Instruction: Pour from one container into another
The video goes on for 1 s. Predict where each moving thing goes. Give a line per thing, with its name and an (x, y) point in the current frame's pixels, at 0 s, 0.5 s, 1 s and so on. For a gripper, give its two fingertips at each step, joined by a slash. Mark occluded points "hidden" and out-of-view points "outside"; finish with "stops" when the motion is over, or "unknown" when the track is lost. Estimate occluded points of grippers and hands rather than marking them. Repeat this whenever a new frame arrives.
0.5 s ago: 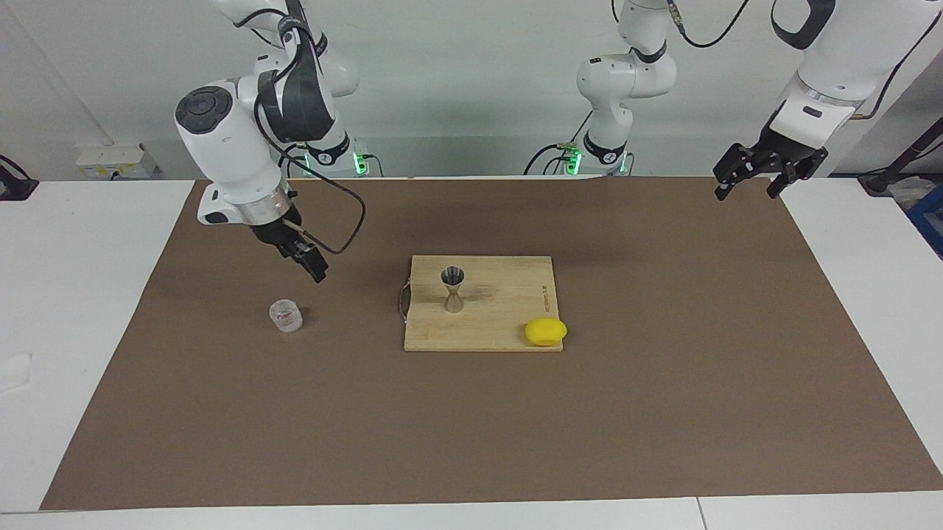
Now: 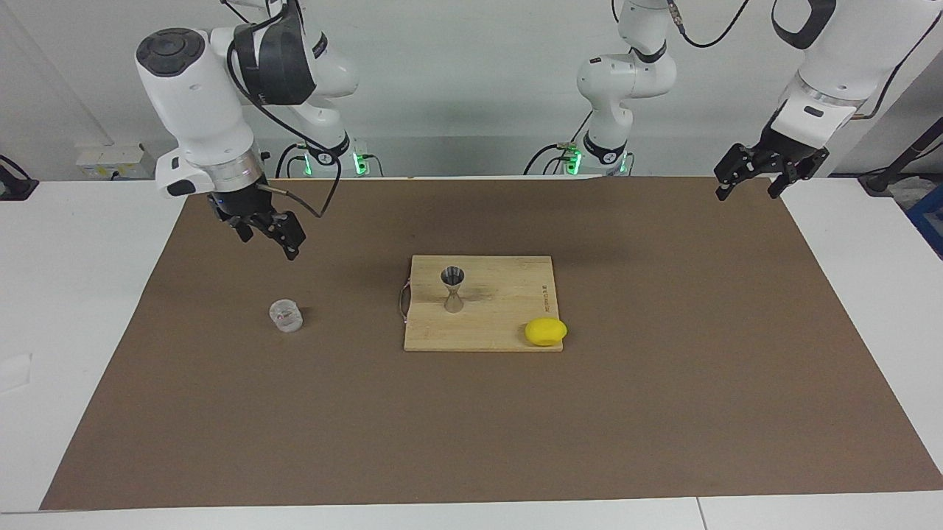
robot's right gripper: (250, 239)/(292, 256) (240, 225)/(287, 237) (234, 199)/(284, 210)

